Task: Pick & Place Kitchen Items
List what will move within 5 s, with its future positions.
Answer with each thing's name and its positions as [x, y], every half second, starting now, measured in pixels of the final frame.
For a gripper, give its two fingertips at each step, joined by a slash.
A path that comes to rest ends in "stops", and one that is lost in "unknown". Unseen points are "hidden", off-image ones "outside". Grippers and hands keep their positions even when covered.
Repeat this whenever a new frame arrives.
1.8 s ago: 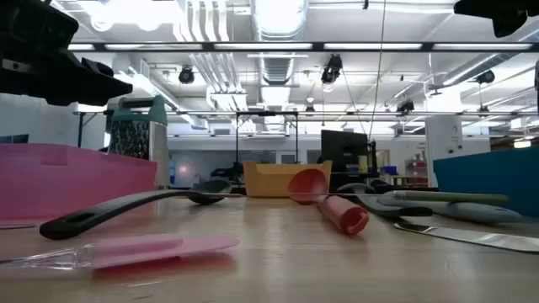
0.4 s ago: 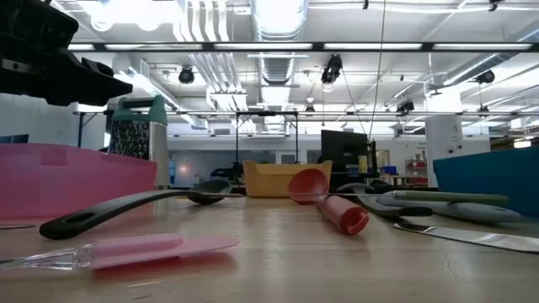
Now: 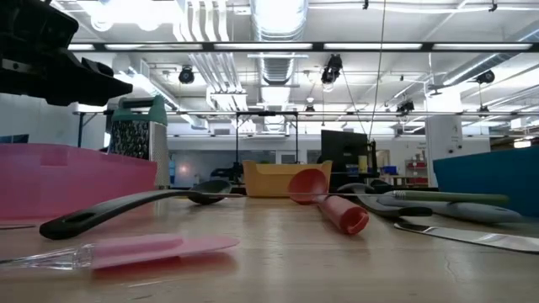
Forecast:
robot's right gripper: outside outside outside [368, 29]/[368, 29] [402, 96]/[402, 96] [411, 147]/[411, 146] [400, 149]/[400, 149] [399, 165]/[399, 163] [403, 175]/[404, 171] [396, 181]/[398, 177] [400, 186]/[402, 182]

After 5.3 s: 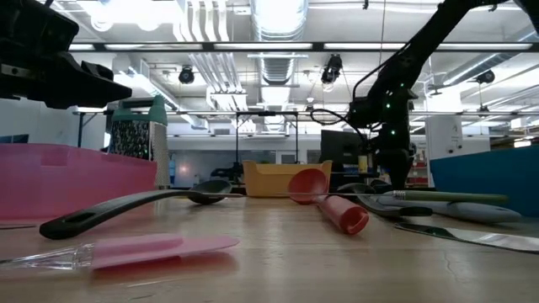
orange silicone brush with clear handle: hidden hidden hidden hidden hidden hidden hidden hidden hidden [408, 189] [402, 175]
robot's right gripper: [397, 194]/[401, 189] [399, 199]/[402, 195] [401, 197]/[401, 197] [401, 193]/[401, 192] [402, 193]/[403, 192] [409, 195]/[409, 190] [414, 199]/[410, 195] [411, 202]/[410, 200] [406, 196]/[406, 196] [395, 189]/[395, 189] [388, 173]/[388, 173]

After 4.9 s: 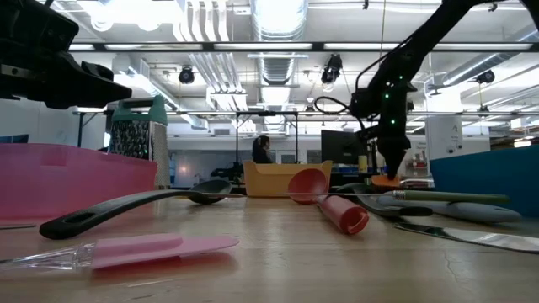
orange silicone brush with clear handle: [405, 182] [388, 147] [362, 135] [331, 137] [311, 144] [300, 155] [288, 165] hidden hidden hidden hidden
robot's right gripper: [390, 178]/[390, 178] [367, 141]/[367, 141] [335, 115]/[334, 115] [305, 127]/[305, 127] [282, 145]/[282, 145] [275, 159]/[274, 159] [267, 162]/[266, 161] [270, 175]/[270, 174] [277, 184]/[276, 184] [271, 183]/[270, 181] [271, 172]/[270, 168]

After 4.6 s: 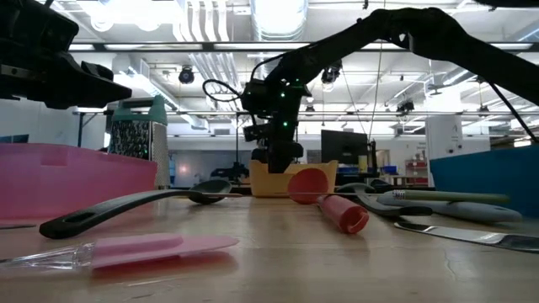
robot's right gripper: [272, 182]/[271, 179] [273, 168]/[271, 164] [288, 133]/[287, 134] [305, 83]/[305, 86] [343, 50]/[342, 52] [386, 68]/[381, 71] [396, 128]/[386, 131] [418, 165]/[403, 166] [425, 186]/[407, 186] [423, 196]/[406, 196] [422, 211]/[409, 210]

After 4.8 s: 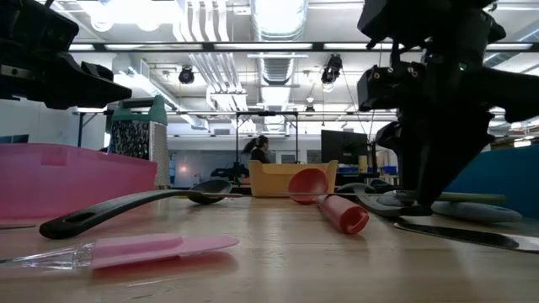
green-handled knife: [396, 196] [391, 187] [387, 179] [376, 154] [394, 107] [447, 81] [492, 106] hidden hidden hidden hidden
robot's right gripper: [420, 205]/[406, 205] [412, 208]/[407, 208] [408, 205]/[404, 205] [384, 162]/[380, 163] [379, 111]/[379, 111] [461, 89]/[461, 89] [507, 116]/[509, 117] outside outside outside outside

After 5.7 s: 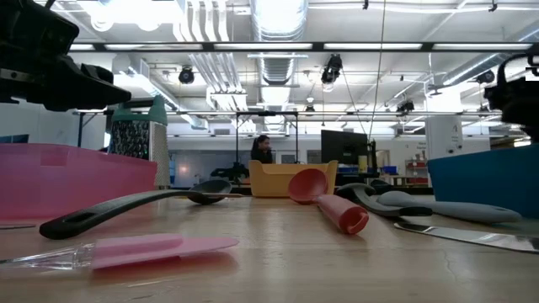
robot's right gripper: outside [458, 106]/[460, 107] [405, 30]/[405, 30] [404, 34]/[404, 34] [360, 33]/[360, 33] [337, 72]/[344, 77] [334, 136]/[351, 142] [339, 173]/[357, 177] [346, 192]/[363, 194] [345, 188]/[364, 189] [348, 182]/[365, 183]

